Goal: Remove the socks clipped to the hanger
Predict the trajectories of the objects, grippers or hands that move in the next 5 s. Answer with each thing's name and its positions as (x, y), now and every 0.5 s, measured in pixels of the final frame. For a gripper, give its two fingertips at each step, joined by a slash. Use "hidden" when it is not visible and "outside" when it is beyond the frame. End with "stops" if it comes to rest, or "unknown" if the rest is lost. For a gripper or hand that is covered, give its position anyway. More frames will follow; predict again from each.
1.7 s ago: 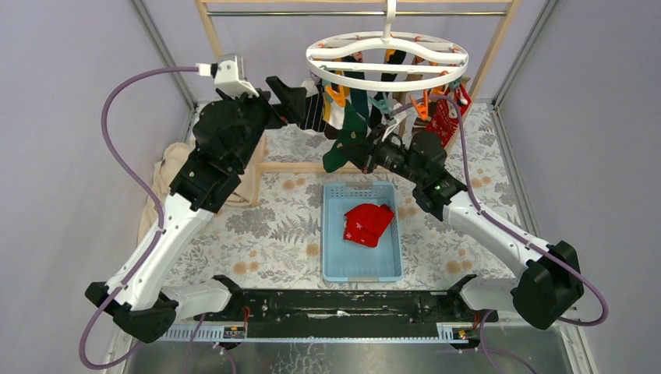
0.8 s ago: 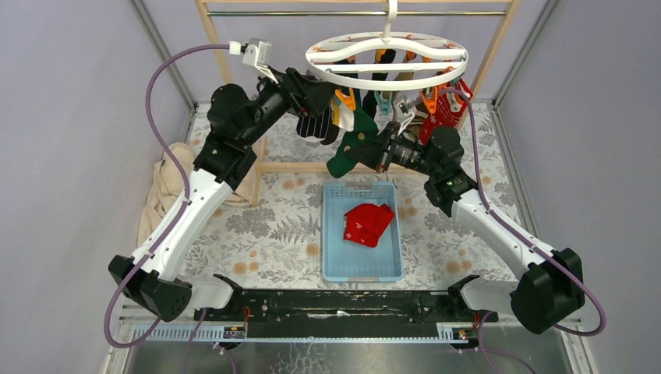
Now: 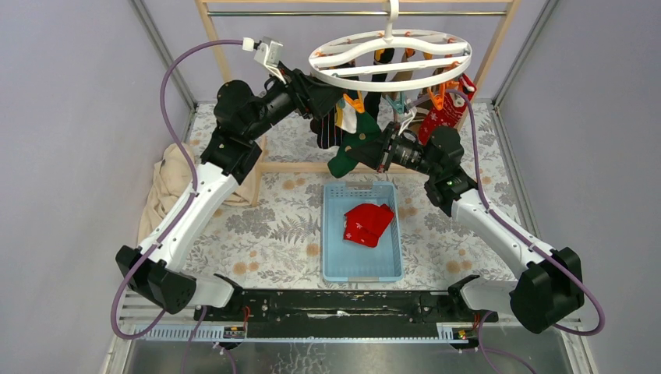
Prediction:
robot's left gripper: (327, 79)/(343, 85) (324, 80)/(342, 87) (328, 79)/(344, 86) (324, 79)/(343, 85) (319, 84)/(339, 90) (329, 86)/(344, 91) (334, 83)/(348, 89) (332, 81)/(348, 86) (324, 88)/(343, 92) (326, 93)/(344, 96) (335, 91)/(351, 94)

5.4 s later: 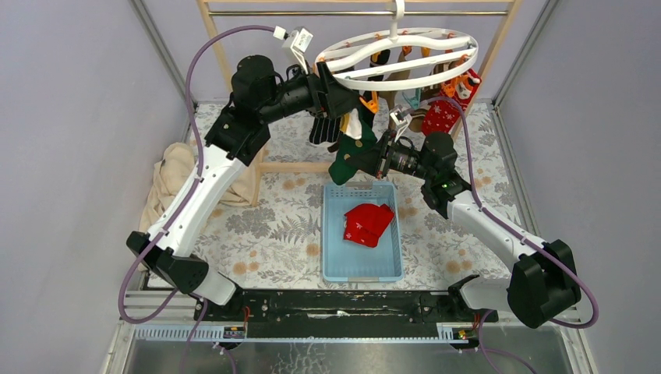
green sock with white and yellow cuff: (353, 148) (353, 148) (352, 150) (358, 181) (362, 211) (359, 221) (359, 213) (364, 211) stops
robot's left gripper: (347, 92)/(361, 95) (349, 88)/(363, 91) (354, 86)/(359, 88) (351, 84)/(361, 88) (349, 93)/(366, 99) (345, 106)/(366, 114) (337, 114)/(359, 125) (325, 126)/(346, 138) (292, 128)/(319, 132) (286, 133)/(315, 133) (292, 134)/(319, 135)
robot's right gripper: (347, 159)/(347, 159) (347, 159)/(347, 159) (347, 162)/(347, 162) (352, 181)/(352, 181) (359, 211)/(359, 211) (360, 215)/(376, 212) (349, 192)/(368, 185) (348, 175)/(367, 167) (335, 149)/(353, 141) (324, 143)/(340, 138) (325, 133)/(326, 132)

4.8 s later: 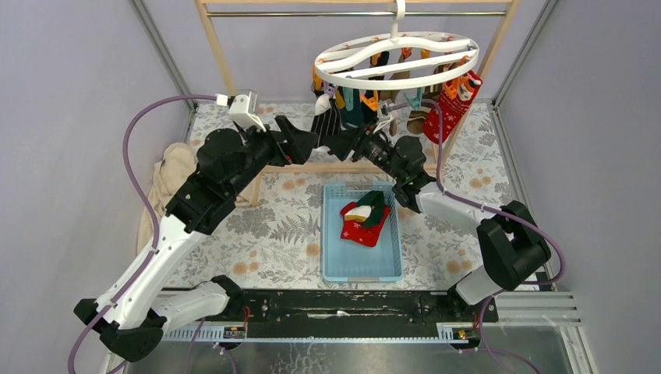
black sock with white stripes: (325, 124) (327, 125) (328, 126) (328, 129) (327, 133) (326, 135) (329, 143) (339, 168) (350, 201) (356, 227) (359, 228)
robot's left gripper: (288, 134)/(316, 134) (297, 124)/(325, 125) (299, 99)/(329, 103) (298, 93)/(328, 98) (315, 89)/(336, 93) (316, 85)/(338, 90) (324, 84)/(334, 86) (327, 79)/(330, 79) (323, 80)/(336, 83) (318, 80)/(345, 87) (311, 90)/(341, 99)
robot's right gripper: (323, 137)/(333, 132) (326, 135)/(326, 135) (329, 138)/(329, 138) (329, 146)/(329, 146) (330, 150)/(330, 150) (329, 151)/(329, 151) (330, 154)/(330, 154) (333, 165)/(333, 165) (349, 204)/(349, 204) (354, 232)/(365, 226) (350, 214)/(365, 205)

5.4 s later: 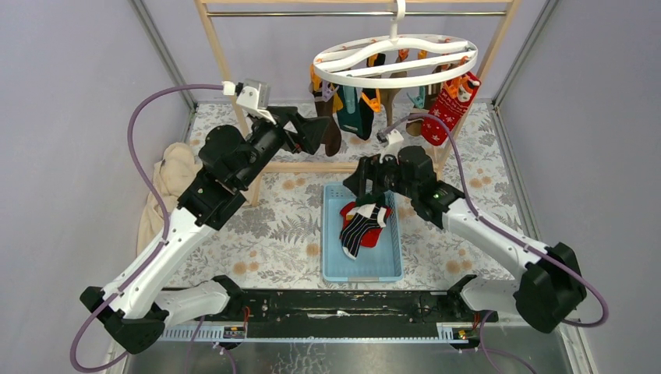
robot's left gripper: (298, 108)/(328, 116) (285, 139)/(314, 140) (275, 163)/(304, 160) (277, 179)/(306, 176) (277, 185)/(305, 183) (279, 183)/(307, 181) (289, 193)/(314, 189) (289, 200)/(311, 193) (288, 209)/(308, 201) (298, 200)/(320, 192) (311, 179)/(335, 175)
robot's right gripper: (344, 182)/(363, 174) (328, 163)/(349, 156) (317, 150)/(340, 144) (314, 146)/(337, 140) (313, 146)/(336, 141) (341, 163)/(369, 154) (390, 204)/(416, 201) (399, 211)/(428, 212) (400, 214)/(429, 213) (411, 206)/(442, 206) (430, 173)/(465, 173)

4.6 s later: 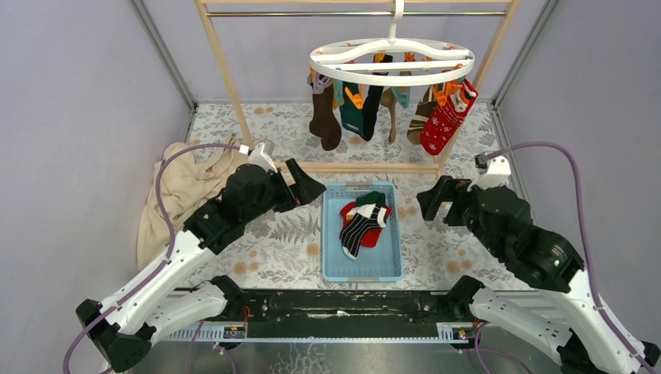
dark brown sock: (324, 118) (326, 118) (326, 118) (330, 122) (335, 133) (327, 128) (325, 120) (325, 104) (323, 98) (337, 93) (342, 97)
robot's left gripper: (302, 195)/(325, 188) (311, 173)/(335, 171) (306, 171)/(328, 169) (307, 176)/(328, 174) (304, 175)/(325, 173) (304, 175)/(325, 173) (290, 174)/(314, 171) (281, 178)/(305, 174) (275, 181)/(300, 178) (271, 184)/(297, 181) (270, 186)/(296, 182)
robot's right gripper: (418, 194)/(451, 194) (439, 159)/(476, 161) (436, 103)/(469, 110) (443, 58)/(476, 72) (427, 93)/(458, 105) (401, 152)/(429, 159) (363, 164)/(388, 166) (328, 138)/(353, 136) (311, 127)/(340, 125) (324, 107)/(344, 106) (333, 120)/(333, 120)

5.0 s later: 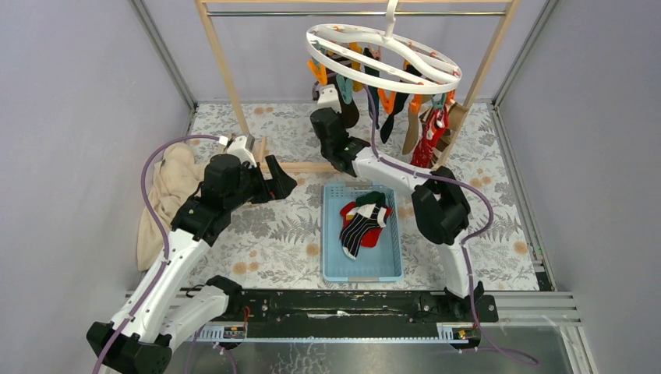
dark brown sock: (342, 97) (332, 96) (332, 103) (333, 101) (334, 96) (313, 93) (286, 92) (295, 113) (312, 130) (339, 137) (362, 142)
white round clip hanger: (384, 61) (383, 61) (384, 62) (385, 62) (386, 62) (386, 62) (387, 63) (400, 62) (409, 61) stops
robot's left gripper: (270, 186)/(296, 182) (269, 185)/(294, 182) (268, 185)/(293, 182) (265, 188)/(291, 185) (267, 192)/(293, 189) (266, 191)/(292, 188) (261, 192)/(286, 189) (252, 195)/(277, 191) stops
robot's right gripper: (333, 120)/(333, 120) (324, 135)/(328, 134) (320, 140)/(344, 130) (317, 111)/(341, 107) (338, 100)/(356, 98) (330, 101)/(330, 101) (274, 124)/(274, 123) (265, 131)/(266, 131) (288, 136)/(288, 136) (308, 140)/(308, 140) (361, 133)/(361, 132)

